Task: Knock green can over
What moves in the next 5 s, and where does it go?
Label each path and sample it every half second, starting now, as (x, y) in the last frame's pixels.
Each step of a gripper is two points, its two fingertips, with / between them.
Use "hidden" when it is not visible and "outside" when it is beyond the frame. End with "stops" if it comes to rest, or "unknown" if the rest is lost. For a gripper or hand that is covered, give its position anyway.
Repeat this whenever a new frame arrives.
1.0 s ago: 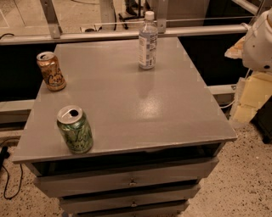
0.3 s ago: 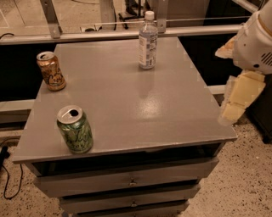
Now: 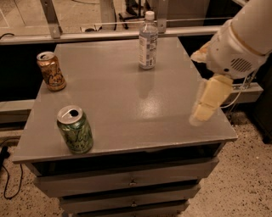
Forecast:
green soda can: (75, 130) (75, 130) (75, 130) (75, 130) (75, 130) (75, 127) (89, 112) (113, 94) (132, 89) (135, 93) (131, 98)
robot gripper: (194, 123)/(192, 58) (146, 130)/(148, 67) (112, 140)/(118, 79) (85, 150)/(93, 92) (58, 160)/(68, 105) (56, 141)/(70, 106) (73, 121)/(85, 92) (98, 102)/(110, 74) (119, 100)/(126, 70) (124, 106)/(127, 76) (120, 112)/(122, 81)

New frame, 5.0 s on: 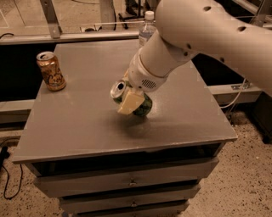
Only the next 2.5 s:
green soda can: (131, 98) (125, 102) (113, 108) (82, 117) (80, 117) (81, 119)
robot gripper: (120, 112)/(122, 81) (116, 117)/(117, 82) (113, 126)/(111, 79) (113, 132)/(112, 72) (116, 133)/(115, 73) (121, 133)/(120, 73)

